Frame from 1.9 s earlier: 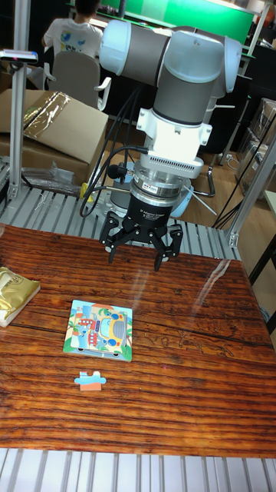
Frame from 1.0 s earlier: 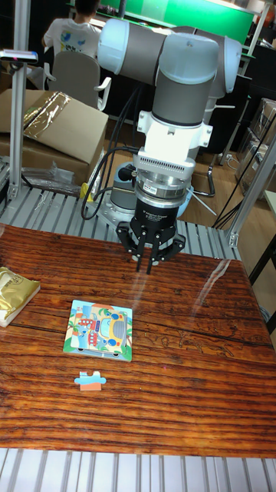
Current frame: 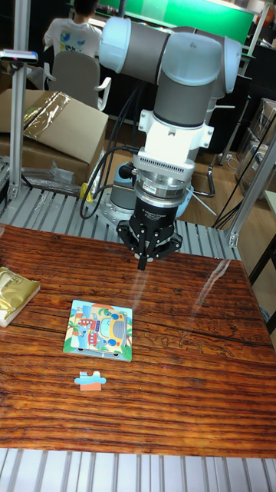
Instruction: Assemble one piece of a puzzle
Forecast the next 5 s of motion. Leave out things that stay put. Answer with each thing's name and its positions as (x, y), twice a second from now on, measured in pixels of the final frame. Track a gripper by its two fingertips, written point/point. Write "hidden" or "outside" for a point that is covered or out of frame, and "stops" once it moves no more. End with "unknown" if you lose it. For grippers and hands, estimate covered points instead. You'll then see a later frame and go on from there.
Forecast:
black two-finger gripper: (139, 269)/(143, 270) (139, 269)/(142, 269) (136, 270)/(139, 271) (134, 275)/(137, 276) (131, 285)/(135, 286) (130, 288)/(133, 289) (129, 288)/(132, 288) (133, 284)/(136, 285) (137, 284)/(140, 285) (137, 285)/(140, 286) (132, 290)/(136, 290)

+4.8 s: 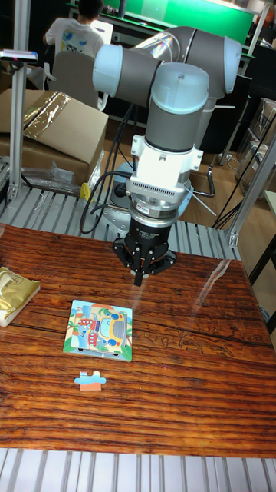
black two-finger gripper: (135, 285)/(139, 286) (128, 297)/(131, 298) (122, 307)/(125, 307) (119, 309)/(122, 310) (118, 309)/(122, 310) (118, 309)/(122, 310) (119, 311)/(122, 312) (118, 315)/(122, 316) (114, 323)/(117, 323) (103, 338)/(106, 339) (97, 353)/(101, 354)

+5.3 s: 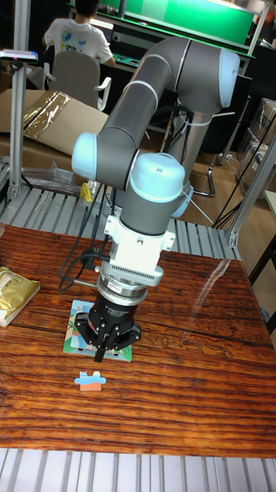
black two-finger gripper: (96, 361)/(100, 362) (96, 365)/(99, 366) (96, 367)/(99, 368) stops

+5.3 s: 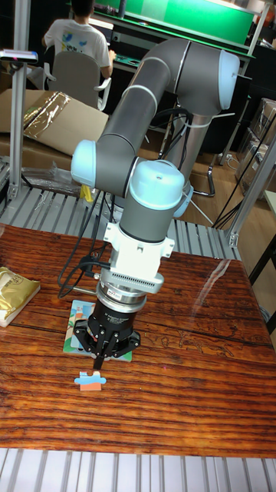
black two-finger gripper: (95, 369)/(98, 370) (95, 369)/(98, 370) (95, 369)/(98, 370) (94, 370)/(98, 371) (95, 370)/(99, 371) (96, 370)/(99, 371) (98, 371)/(101, 372) (101, 371)/(105, 372) (103, 373)/(107, 374) (105, 375)/(108, 376) (106, 377)/(109, 378)

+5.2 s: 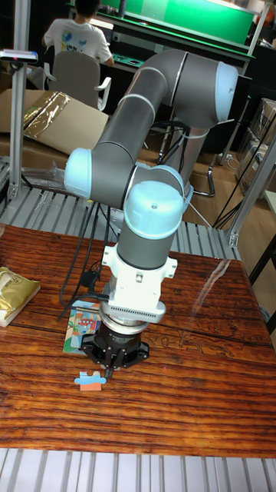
black two-finger gripper: (106, 378)/(110, 379) (108, 378)/(111, 379) (101, 379)/(116, 377) (95, 380)/(121, 374) (97, 384)/(118, 371) (100, 391)/(114, 367) (102, 394)/(111, 364) (102, 392)/(108, 363) (102, 390)/(105, 363) (102, 390)/(103, 363) (102, 392)/(102, 365)

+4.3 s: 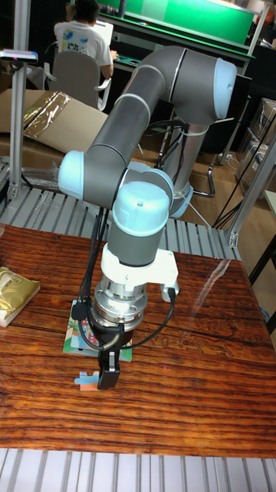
blue and orange puzzle piece: (90, 381) (90, 381) (90, 381) (90, 381) (90, 381) (90, 380) (89, 378) (89, 377) (90, 375) (91, 374) (91, 374)
black two-finger gripper: (103, 389)/(103, 362) (102, 391)/(102, 364) (101, 394)/(100, 366) (100, 396)/(98, 369) (100, 397)/(98, 370) (99, 395)/(99, 373) (99, 392)/(99, 377) (98, 389)/(100, 380) (101, 385)/(103, 379) (104, 382)/(105, 378) (100, 380)/(102, 378)

